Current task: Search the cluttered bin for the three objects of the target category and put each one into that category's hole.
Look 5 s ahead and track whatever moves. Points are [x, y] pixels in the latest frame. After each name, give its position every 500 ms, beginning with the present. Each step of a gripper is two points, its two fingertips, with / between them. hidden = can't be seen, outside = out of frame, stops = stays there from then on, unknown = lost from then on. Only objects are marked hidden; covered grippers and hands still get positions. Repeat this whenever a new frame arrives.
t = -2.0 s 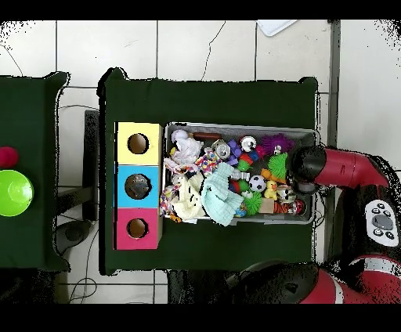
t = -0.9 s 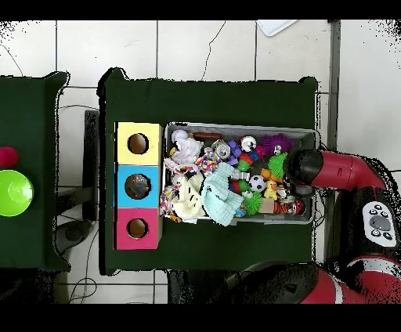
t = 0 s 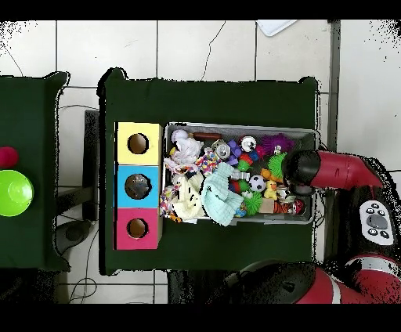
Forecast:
gripper: [297, 182]/[309, 181] [297, 183]/[310, 182] [299, 184]/[311, 182] [299, 183]/[311, 182] [299, 183]/[311, 182] [305, 179]/[309, 178] [305, 176]/[309, 176] [309, 174]/[313, 174] [316, 179]/[321, 179] [302, 177]/[307, 178] [274, 169]/[279, 170]

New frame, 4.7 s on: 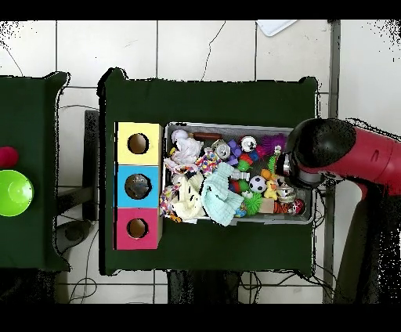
gripper: [295, 175]/[300, 175] [265, 167]/[270, 167] [235, 161]/[239, 161] [201, 165]/[206, 166] [176, 175]/[181, 176] [178, 177]/[183, 177] [179, 169]/[183, 170] [159, 171]/[164, 172] [151, 171]/[156, 172] [153, 171]/[157, 172] [152, 177]/[156, 178]

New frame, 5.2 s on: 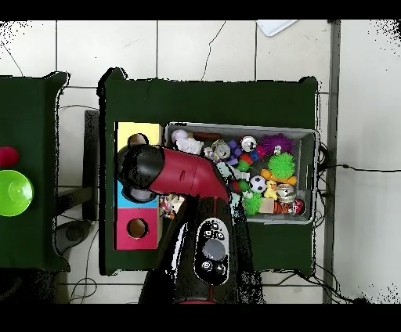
gripper: [149, 185]/[154, 186] [148, 190]/[152, 191] [145, 189]/[150, 190] [140, 189]/[144, 190] [135, 188]/[148, 192] [134, 189]/[147, 194] [136, 187]/[149, 191] [141, 183]/[154, 188] [146, 181]/[159, 186] [156, 183]/[156, 183] [156, 184]/[156, 184]

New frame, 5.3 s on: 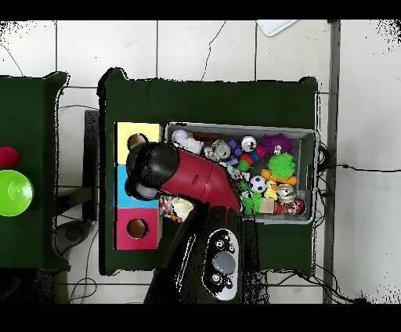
pink cup: [6, 157] [6, 157] [6, 157] [6, 157] [6, 157] [6, 157] [6, 157] [9, 160] [8, 164] stops

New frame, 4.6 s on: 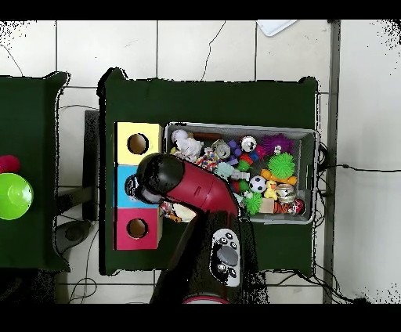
green bowl: [9, 196] [9, 196] [9, 196] [9, 196] [9, 196] [9, 196] [9, 196] [9, 196] [15, 187] [20, 179] [22, 176]
gripper: [160, 184]/[160, 184] [153, 186]/[153, 186] stops

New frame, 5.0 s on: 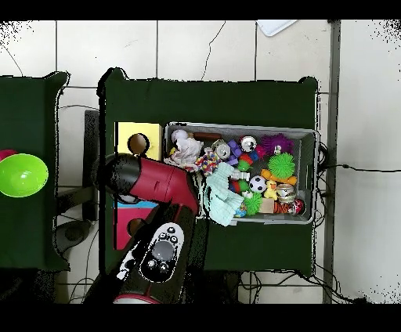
green bowl: [23, 175] [23, 175] [11, 190] [18, 190] [18, 190] [18, 190] [12, 191] hidden hidden hidden hidden
pink cup: [7, 159] [7, 159] [7, 159] [7, 159] [7, 159] [7, 159] [7, 159] [5, 153] stops
gripper: [152, 185]/[152, 185] [152, 184]/[152, 184] [152, 184]/[152, 184] [152, 185]/[152, 185] [152, 184]/[152, 184] [152, 185]/[152, 185] [152, 185]/[152, 185] [153, 185]/[153, 185] [166, 180]/[166, 180] [168, 174]/[168, 174] [159, 172]/[159, 172]

